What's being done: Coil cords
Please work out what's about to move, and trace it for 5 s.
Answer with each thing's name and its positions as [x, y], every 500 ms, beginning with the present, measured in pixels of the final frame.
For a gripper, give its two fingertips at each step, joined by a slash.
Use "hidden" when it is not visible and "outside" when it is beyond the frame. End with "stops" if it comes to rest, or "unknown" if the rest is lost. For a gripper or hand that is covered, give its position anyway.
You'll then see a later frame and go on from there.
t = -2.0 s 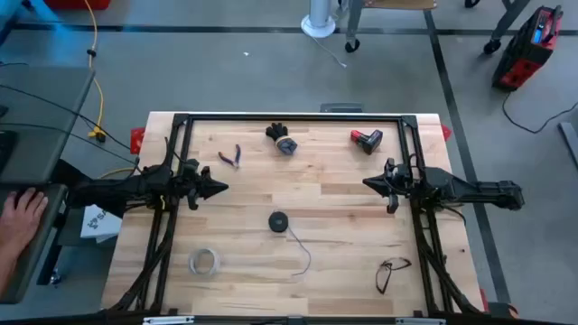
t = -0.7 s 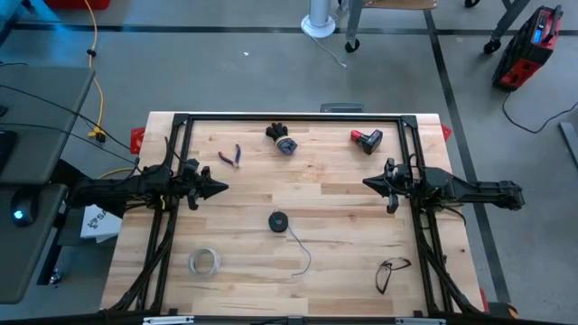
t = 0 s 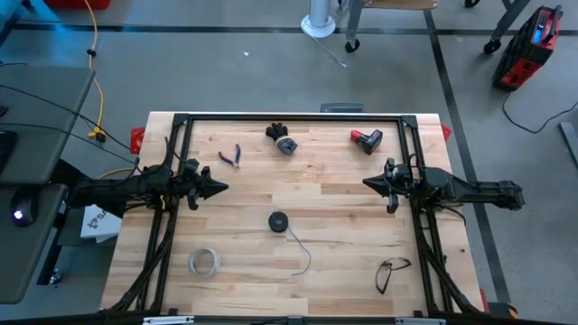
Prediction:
robot's left gripper: [228, 188]/[228, 188] [228, 188]/[228, 188] [228, 188]/[228, 188] [228, 188]/[228, 188] [228, 188]/[228, 188] [228, 188]/[228, 188] [228, 188]/[228, 188] [216, 164]/[216, 164] [255, 141]/[255, 141] [272, 131]/[272, 131] [270, 158]/[271, 159]
robot's right gripper: [361, 182]/[361, 182] [361, 182]/[361, 182] [361, 182]/[361, 182] [361, 182]/[361, 182] [361, 182]/[361, 182] [361, 182]/[361, 182] [361, 182]/[361, 182] [361, 182]/[361, 182] [361, 182]/[361, 182] [403, 140]/[403, 140] [374, 120]/[374, 120]

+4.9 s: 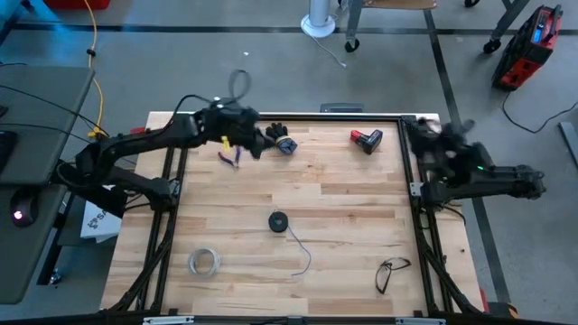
black spool of blue wire: [278, 222] [278, 222] [279, 222] [283, 221] [285, 217] [286, 205] [285, 164] [292, 144] [292, 135] stops
robot's left gripper: [277, 148]/[277, 148] [260, 200]/[263, 203] [264, 216]/[270, 216] [273, 224]/[279, 223] [278, 222]/[279, 222] [279, 204]/[279, 204] [275, 163]/[275, 163] [280, 139]/[280, 139] stops
robot's right gripper: [395, 121]/[395, 121] [363, 118]/[364, 118] [364, 126]/[369, 123] [363, 129]/[368, 126] [363, 130]/[368, 126] [349, 156]/[349, 150] [318, 170]/[318, 163] [306, 148]/[309, 140] [310, 143]/[311, 136] [309, 140]/[315, 126] [304, 133]/[308, 123]

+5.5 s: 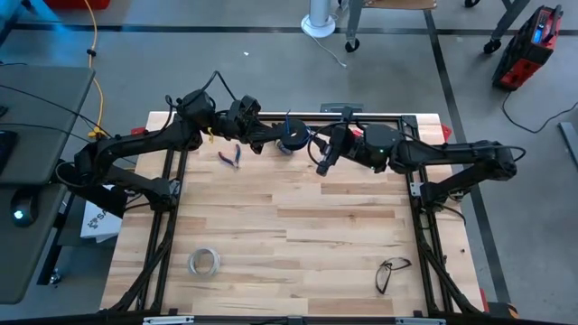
black spool of blue wire: [294, 135] [294, 135] [295, 140] [299, 152] [303, 165] [329, 190] [333, 192] [334, 192] [333, 197] stops
robot's left gripper: [282, 135]/[282, 135] [282, 135]/[282, 135] [282, 135]/[282, 135] [282, 135]/[282, 135] [281, 149]/[280, 147] [277, 157]/[278, 157] [284, 184]/[286, 185] [313, 189]/[315, 192] [318, 188]/[321, 190] [318, 193]/[319, 200] [319, 185]/[321, 193]
robot's right gripper: [302, 132]/[303, 128] [306, 131]/[308, 126] [304, 135]/[306, 129] [305, 132]/[305, 132] [324, 124]/[324, 124] [326, 131]/[326, 131] [350, 96]/[350, 96] [343, 76]/[343, 76] [352, 61]/[352, 61] [357, 60]/[357, 60] [357, 60]/[357, 60]

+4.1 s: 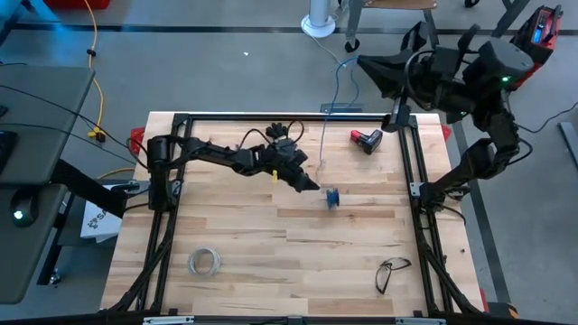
black spool of blue wire: [332, 199] [333, 198] [333, 198] [333, 198] [333, 198] [333, 198] [333, 198] [334, 199] [343, 199] [354, 199] [345, 199]
robot's left gripper: [315, 186]/[318, 189] [318, 190]/[319, 197] [321, 184]/[322, 194] [326, 186]/[326, 197] [324, 186]/[324, 196] [324, 186]/[324, 192] [323, 189]/[323, 189] [324, 192]/[324, 192] [324, 188]/[324, 188] [316, 186]/[316, 186] [302, 179]/[302, 179]
robot's right gripper: [356, 59]/[356, 59] [357, 60]/[357, 60] [357, 60]/[357, 60] [357, 60]/[357, 60] [357, 60]/[357, 60] [357, 60]/[357, 60] [357, 59]/[357, 59] [361, 54]/[361, 54] [362, 61]/[362, 61] [346, 105]/[346, 105] [330, 131]/[337, 121]

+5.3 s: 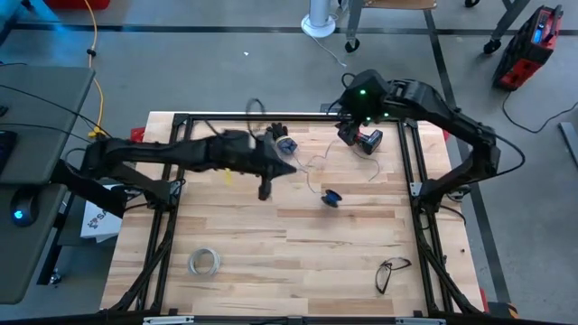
black spool of blue wire: [331, 198] [299, 193] [285, 183] [281, 174] [278, 172] [278, 172] [278, 172] [278, 172] [278, 172] hidden hidden
robot's left gripper: [295, 168]/[295, 168] [276, 109]/[276, 109] [245, 60]/[245, 60] [257, 42]/[257, 42] [261, 45]/[261, 45] [260, 43]/[260, 43] [259, 43]/[259, 43] [247, 44]/[247, 44] [244, 44]/[244, 44] [230, 31]/[230, 31] [224, 21]/[224, 21]
robot's right gripper: [335, 127]/[343, 114] [346, 125]/[353, 112] [346, 144]/[350, 130] [348, 167]/[350, 152] [353, 188]/[357, 176] [350, 185]/[355, 173] [349, 184]/[353, 173] [338, 169]/[344, 158] [297, 170]/[304, 159] [274, 192]/[279, 180] [247, 191]/[252, 177]

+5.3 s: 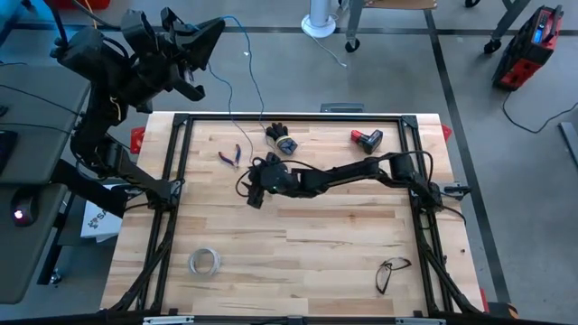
robot's left gripper: [224, 20]/[224, 20] [222, 18]/[222, 18] [220, 12]/[220, 12] [218, 10]/[223, 15] [219, 14]/[219, 14] [219, 14]/[219, 14] [218, 13]/[218, 13] [217, 12]/[217, 12] [213, 14]/[220, 21] [232, 62]/[241, 70] [270, 95]/[279, 103]
robot's right gripper: [241, 183]/[247, 170] [248, 188]/[252, 179] [253, 182]/[253, 182] [254, 182]/[254, 181] [256, 182]/[259, 174] [252, 178]/[256, 169] [252, 179]/[255, 172] [254, 177]/[254, 176] [253, 177]/[253, 177] [259, 190]/[259, 190] [271, 199]/[271, 199]

